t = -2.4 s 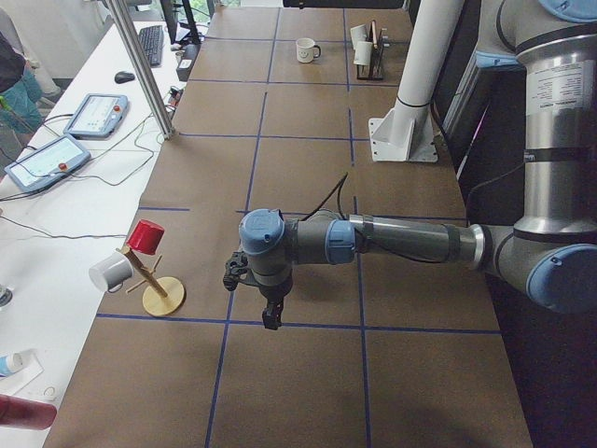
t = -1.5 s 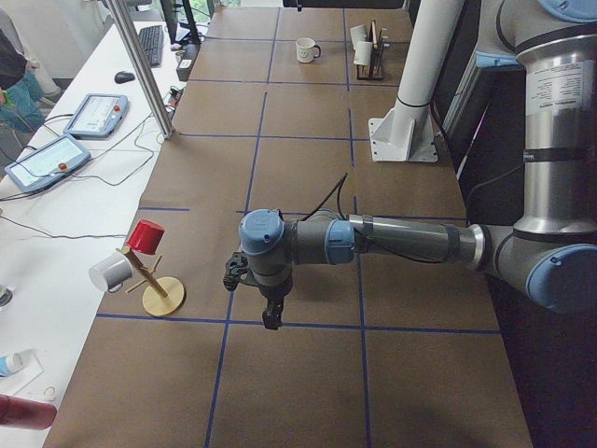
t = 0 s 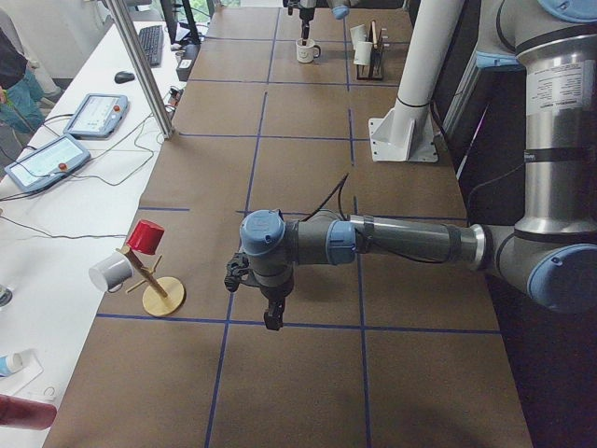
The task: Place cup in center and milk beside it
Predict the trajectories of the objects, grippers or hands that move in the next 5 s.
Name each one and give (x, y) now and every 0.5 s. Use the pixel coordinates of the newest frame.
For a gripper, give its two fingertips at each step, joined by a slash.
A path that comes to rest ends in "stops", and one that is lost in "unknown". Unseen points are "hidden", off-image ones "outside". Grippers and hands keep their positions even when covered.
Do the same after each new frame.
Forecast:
white mug with dark handle: (307, 50) (304, 51) (302, 52) (296, 59) (279, 86) (267, 108) (269, 113) (271, 118) stops
robot's left gripper: (279, 325)/(288, 292) (279, 325)/(288, 292) (279, 325)/(288, 292) (279, 324)/(287, 291) (279, 324)/(287, 291) (279, 320)/(287, 287) (279, 319)/(287, 286) (279, 319)/(287, 286) (278, 319)/(287, 286) (273, 316)/(283, 283) (252, 302)/(265, 271)
robot's right gripper: (304, 45)/(303, 37) (304, 49)/(304, 45) (303, 48)/(303, 48) (288, 54)/(288, 54) (270, 78)/(270, 77) (264, 101)/(264, 101) (269, 111)/(269, 110) (268, 116)/(269, 112) (262, 110)/(266, 100) (255, 73)/(259, 63) (259, 32)/(259, 22)

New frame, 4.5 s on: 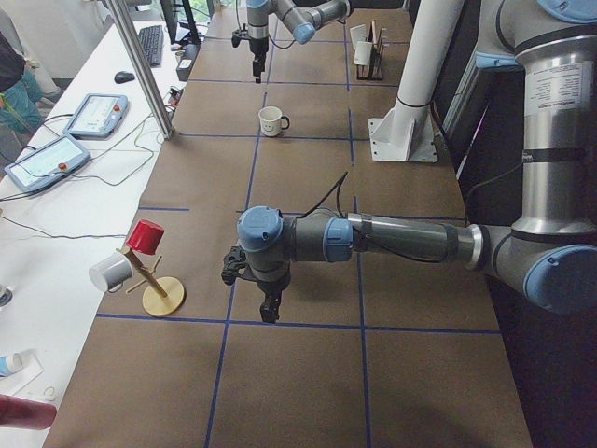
blue and white milk carton: hidden hidden hidden (271, 238) (271, 238) (271, 238) (271, 238) (270, 237) (264, 192) (259, 149) (263, 132)
robot's left gripper: (274, 316)/(283, 284) (254, 303)/(266, 272) (244, 293)/(259, 263) (243, 265)/(255, 235) (256, 236)/(262, 209) (264, 234)/(267, 208) (270, 240)/(272, 216) (266, 234)/(269, 218) (252, 192)/(253, 182) (258, 138)/(259, 130) (261, 118)/(262, 111)
robot's right gripper: (255, 76)/(259, 66) (258, 35)/(258, 25) (285, 7)/outside (306, 5)/outside stops

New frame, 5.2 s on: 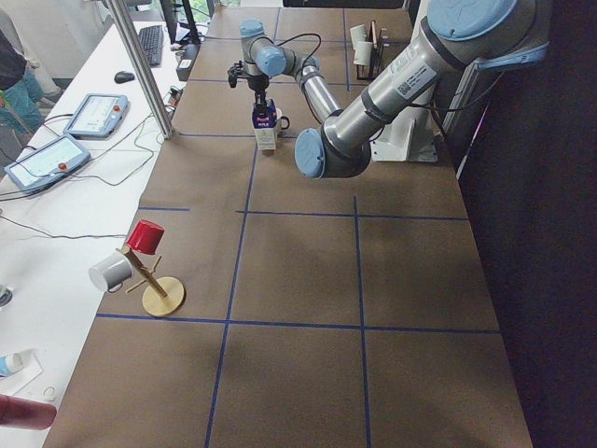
robot's left gripper: (263, 119)/(263, 112) (267, 124)/(268, 114) (263, 119)/(265, 105) (252, 134)/(258, 116) (238, 209)/(250, 186) (256, 288)/(268, 258) (277, 327)/(285, 294) (283, 333)/(290, 299) (280, 330)/(288, 296) stops

